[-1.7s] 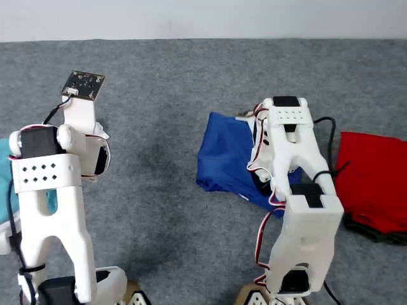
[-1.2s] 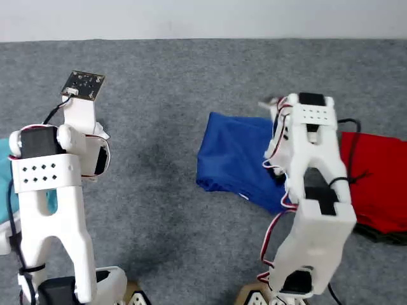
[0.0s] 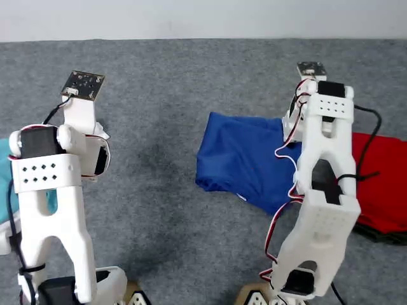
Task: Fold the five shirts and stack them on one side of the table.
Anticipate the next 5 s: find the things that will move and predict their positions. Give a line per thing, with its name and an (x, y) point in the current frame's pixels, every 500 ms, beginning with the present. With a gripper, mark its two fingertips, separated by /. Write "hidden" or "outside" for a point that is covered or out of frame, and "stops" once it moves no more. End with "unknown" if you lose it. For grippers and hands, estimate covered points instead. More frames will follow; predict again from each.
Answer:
blue shirt: (248, 161) (248, 161) (249, 156) (251, 148) (252, 146) (252, 146) (252, 146) (252, 146) (252, 147) (252, 150) (252, 152)
right gripper: (294, 145)/(312, 145) (297, 140)/(307, 140) (296, 128)/(303, 127) (293, 110)/(300, 109) (293, 112)/(301, 110) (286, 125)/(301, 119) (281, 136)/(300, 130) (282, 150)/(301, 144) (281, 161)/(299, 155) (272, 160)/(289, 153) (263, 159)/(280, 151)

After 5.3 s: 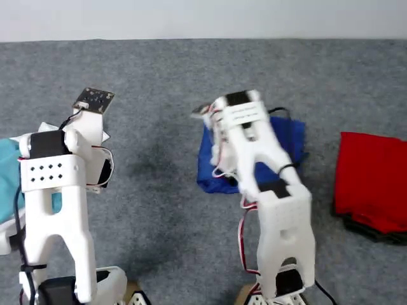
blue shirt: (251, 154) (250, 155) (248, 156) (247, 156) (246, 157) (250, 157) (254, 156) (263, 145) (269, 136) (270, 134) (272, 132)
right gripper: (233, 185)/(248, 173) (228, 166)/(244, 155) (235, 149)/(252, 140) (247, 145)/(265, 140) (258, 143)/(277, 141) (269, 149)/(282, 147) (279, 155)/(287, 153) (286, 140)/(291, 136) (280, 132)/(284, 126) (256, 138)/(262, 133) (233, 145)/(239, 140)

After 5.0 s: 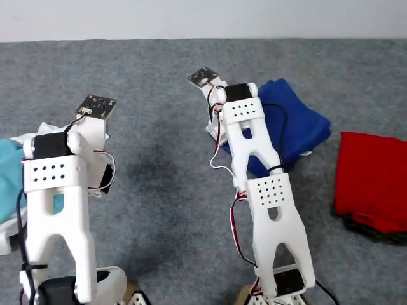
blue shirt: (272, 132) (269, 132) (269, 132) (269, 132) (269, 132) (276, 132) (314, 140) (372, 152) (383, 175) (383, 179) (383, 180)
right gripper: (233, 145)/(239, 140) (242, 133)/(257, 125) (264, 116)/(282, 117) (264, 127)/(281, 135) (265, 139)/(278, 147) (290, 140)/(297, 142) (327, 138)/(334, 139) (382, 155)/(387, 157) (406, 184)/(406, 188) (406, 176)/(406, 182) (370, 170)/(387, 176)

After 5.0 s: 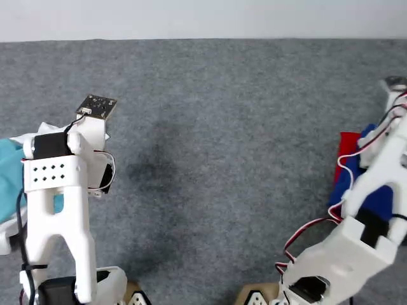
teal shirt: (27, 179) (27, 179) (27, 179) (26, 178) (23, 167) (33, 128) (121, 100) (153, 125) (186, 151) (188, 155) (183, 153)
left gripper: (86, 185)/(106, 192) (53, 185)/(75, 191) (27, 184)/(50, 189) (27, 174)/(44, 178) (21, 145)/(25, 147) (14, 69)/(16, 70) (79, 21)/(88, 20) (128, 68)/(139, 71) (178, 115)/(191, 122) (177, 127)/(187, 133) (163, 131)/(170, 135)
right gripper: (370, 170)/(387, 176) (342, 182)/(358, 184) (319, 192)/(335, 191) (322, 194)/(338, 193) stops

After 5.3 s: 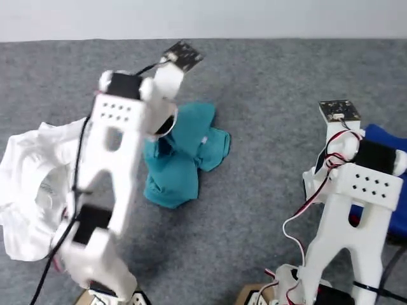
teal shirt: (180, 152) (159, 161) (145, 167) (142, 168) (142, 168) (142, 168) (138, 169) (133, 170) (127, 170) (114, 178) (100, 189)
left gripper: (155, 133)/(160, 136) (96, 170)/(100, 173) (55, 188)/(65, 193) (72, 189)/(93, 205) (100, 202)/(122, 221) (108, 205)/(129, 222) (95, 198)/(112, 210) (76, 189)/(88, 197) (58, 181)/(64, 184) (31, 191)/(35, 193) (2, 206)/(5, 208)
right gripper: (322, 194)/(338, 193) (322, 194)/(338, 193) (322, 194)/(338, 193) (322, 194)/(338, 193) (316, 210)/(335, 208) (315, 214)/(334, 212) (305, 204)/(323, 200) (294, 192)/(310, 185) (282, 180)/(297, 171) (238, 169)/(251, 158) (187, 158)/(197, 145)

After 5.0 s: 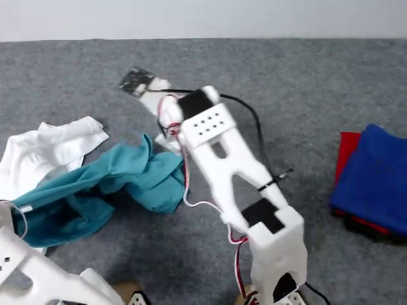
teal shirt: (99, 189) (99, 191) (99, 193) (99, 193) (99, 194) (99, 195) (100, 190) (125, 156) (153, 141) (174, 161) (189, 175)
left gripper: (0, 207)/(3, 209) (1, 209)/(4, 212) (3, 212)/(8, 214) (4, 212)/(10, 215) (5, 212)/(11, 215) (14, 217)/(20, 219) (13, 206)/(19, 209) (36, 149)/(42, 151) (65, 127)/(71, 129) (89, 163)/(95, 165) (106, 189)/(113, 192)
right gripper: (183, 158)/(193, 144) (161, 150)/(172, 137) (158, 153)/(168, 141) (148, 147)/(163, 140) (151, 157)/(163, 153) (154, 159)/(161, 156) (159, 146)/(165, 143) (204, 105)/(210, 102) (241, 92)/(248, 88) (253, 130)/(260, 127) (262, 159)/(268, 155)

